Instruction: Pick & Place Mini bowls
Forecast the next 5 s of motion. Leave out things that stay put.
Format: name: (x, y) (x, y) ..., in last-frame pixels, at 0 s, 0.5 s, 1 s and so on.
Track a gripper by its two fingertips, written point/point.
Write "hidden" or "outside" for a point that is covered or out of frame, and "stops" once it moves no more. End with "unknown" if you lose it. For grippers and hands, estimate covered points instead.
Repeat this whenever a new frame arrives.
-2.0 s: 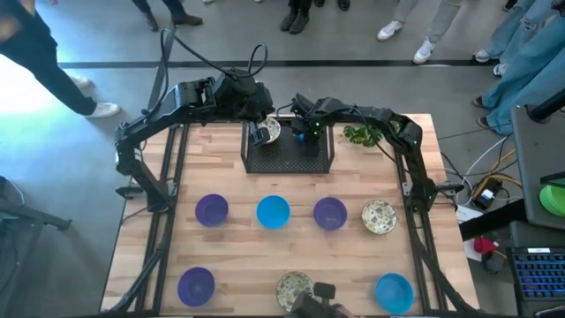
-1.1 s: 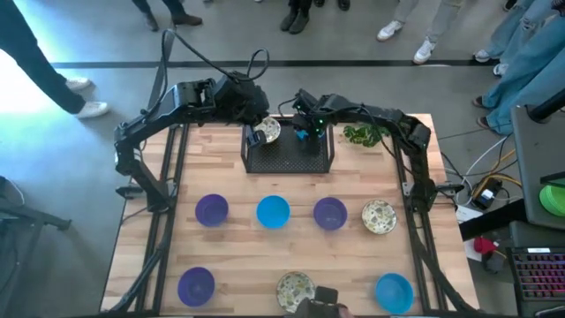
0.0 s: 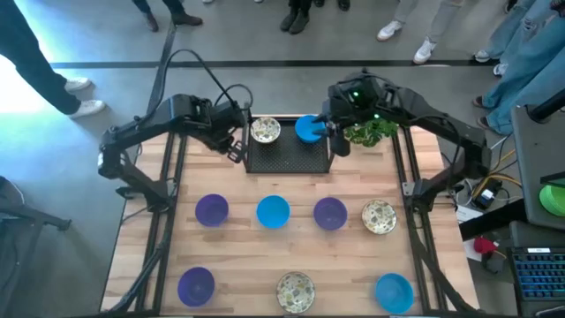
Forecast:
robot's left gripper: (228, 146)/(228, 146) (211, 181)/(212, 181) (215, 188)/(219, 189) (223, 199)/(227, 200) (224, 202)/(228, 203) (227, 204)/(231, 205) (227, 205)/(231, 205) (224, 204)/(229, 204) stops
robot's right gripper: (313, 134)/(313, 124) (324, 133)/(323, 124) (326, 132)/(325, 123) (326, 132)/(325, 123) stops

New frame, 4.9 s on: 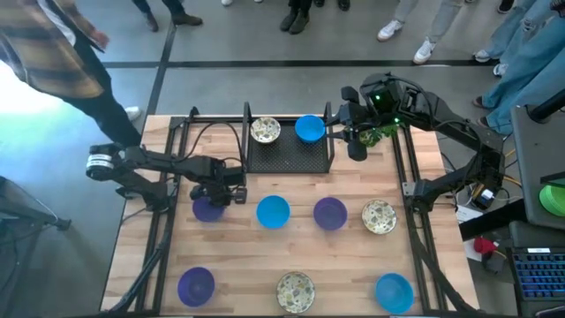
purple bowl: (208, 207) (227, 200) (247, 193) (267, 181) (281, 168) (284, 161) (284, 157) stops
robot's left gripper: (225, 206)/(226, 206) (235, 203)/(235, 203) (258, 193)/(258, 193) (275, 188)/(275, 188) (285, 177)/(285, 177) (282, 172)/(282, 172) (281, 170)/(281, 170) (285, 168)/(285, 168) stops

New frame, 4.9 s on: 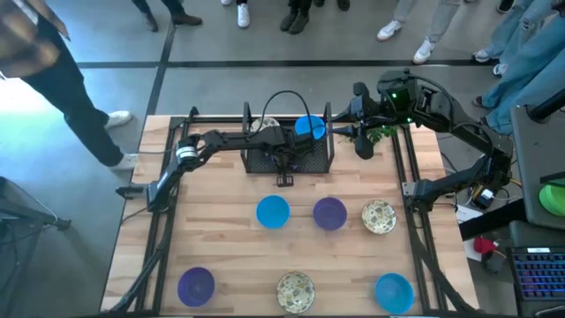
floral patterned bowl: (379, 216) (379, 216) (379, 216) (379, 216) (379, 216) (379, 216) (379, 216) (379, 216) (376, 216) (372, 215) (369, 210)
robot's left gripper: (285, 166)/(285, 169) (286, 154)/(288, 158) (276, 129)/(278, 134) (271, 124)/(273, 129) stops
robot's right gripper: (331, 131)/(331, 123) (335, 134)/(335, 126) (364, 161)/(366, 156) (373, 180)/(376, 176) (385, 196)/(389, 192) (381, 200)/(384, 196) (379, 205)/(383, 201) (375, 208)/(378, 203) (376, 208)/(379, 204) (376, 207)/(376, 207) (375, 201)/(375, 201)

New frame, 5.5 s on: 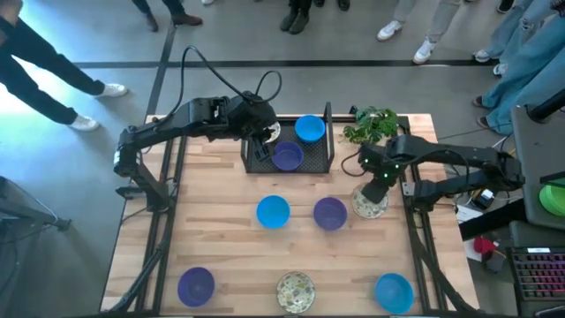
floral patterned bowl: (370, 201) (358, 175) (354, 167) (353, 166) (350, 163) (335, 139) (322, 125) (319, 123) (318, 122) stops
robot's left gripper: (271, 125)/(273, 130) (271, 125)/(273, 130) (271, 122)/(273, 127) (272, 124)/(273, 127) (272, 120)/(275, 130) (280, 119)/(285, 128) (299, 119)/(304, 129) (300, 121)/(306, 130) (301, 116)/(308, 124) (299, 112)/(307, 119) (301, 111)/(302, 112)
robot's right gripper: (375, 192)/(375, 192) (365, 164)/(365, 164) (362, 156)/(362, 156) (362, 155)/(362, 155) (358, 152)/(359, 152) (346, 128)/(347, 128) (334, 115)/(334, 114) (330, 112)/(330, 112) stops

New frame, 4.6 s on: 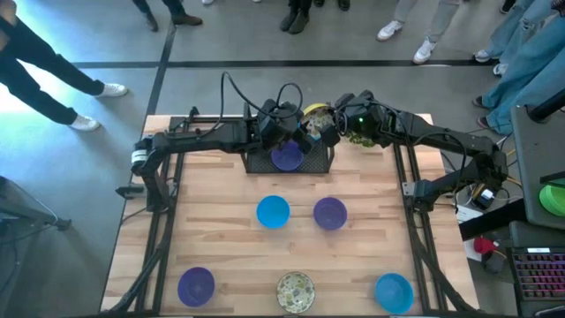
floral patterned bowl: (317, 122) (315, 118) (315, 119) (314, 121) (314, 123) (314, 124) (311, 125) (300, 124) (282, 119) (269, 116) (268, 119)
robot's left gripper: (299, 112)/(307, 119) (301, 111)/(302, 112) (300, 112)/(301, 113) (301, 112)/(301, 113) (302, 113)/(302, 114) (300, 114)/(300, 114) (296, 114)/(297, 114) (289, 114)/(289, 114) (269, 110)/(269, 110) (257, 105)/(257, 105) (258, 102)/(258, 102)
robot's right gripper: (329, 111)/(330, 111) (329, 110)/(329, 110) (328, 112)/(330, 110) (327, 112)/(330, 110) (325, 114)/(332, 108) (324, 116)/(333, 108) (322, 125)/(329, 115) (333, 124)/(340, 114) (342, 127)/(348, 117) stops

